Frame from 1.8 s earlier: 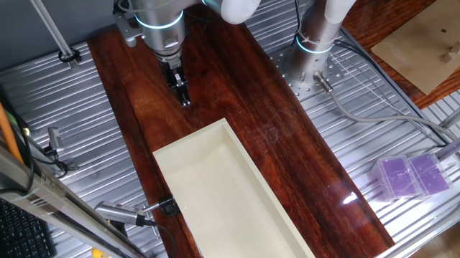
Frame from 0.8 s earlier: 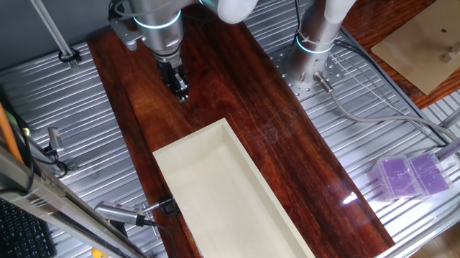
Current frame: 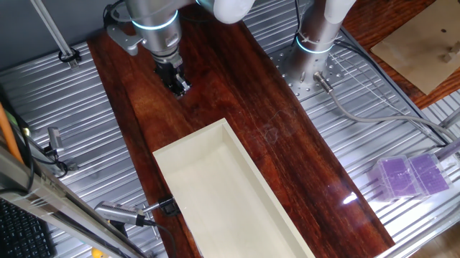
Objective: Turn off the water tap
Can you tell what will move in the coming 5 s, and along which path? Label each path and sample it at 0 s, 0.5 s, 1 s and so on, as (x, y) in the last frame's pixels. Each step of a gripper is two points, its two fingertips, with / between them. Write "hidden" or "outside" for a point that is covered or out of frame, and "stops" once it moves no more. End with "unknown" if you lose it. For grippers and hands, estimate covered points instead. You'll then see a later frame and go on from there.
gripper: (176, 96)/(176, 96) (183, 109)/(183, 109) (185, 110)/(185, 110) (189, 117)/(187, 116) (199, 126)/(190, 117) (202, 132)/(186, 115) (202, 136)/(188, 120) (201, 138)/(188, 121) (203, 144)/(192, 126) (204, 144)/(193, 126) (209, 144)/(199, 126)

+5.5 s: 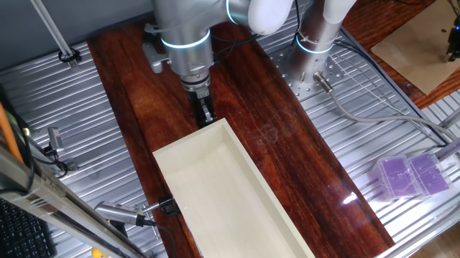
gripper: (211, 145)/(201, 127) (213, 145)/(202, 128) (213, 149)/(203, 132) (214, 152)/(203, 134) (215, 153)/(204, 136) (215, 153)/(204, 136) (215, 154)/(203, 136) (215, 154)/(203, 136) (214, 154)/(203, 137) (213, 152)/(201, 135) (213, 150)/(201, 133)

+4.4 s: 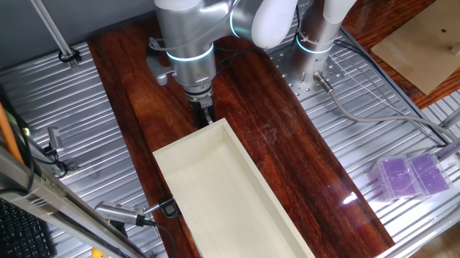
gripper: (213, 153)/(202, 136) (213, 150)/(201, 133) (212, 148)/(199, 132) (209, 150)/(196, 133) (208, 150)/(194, 134) (211, 144)/(195, 129) stops

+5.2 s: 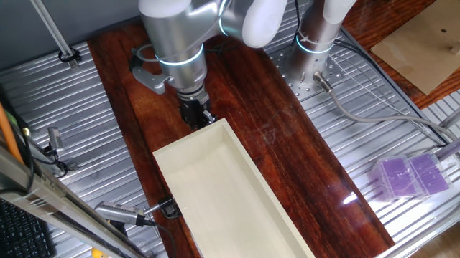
gripper: (212, 143)/(192, 130) (213, 141)/(193, 128) (215, 140)/(195, 127) (217, 138)/(197, 126) (217, 135)/(197, 123) (217, 134)/(198, 122) (216, 134)/(195, 123) (211, 135)/(190, 123) (211, 124)/(192, 115) (203, 122)/(199, 120) (197, 115)/(197, 115)

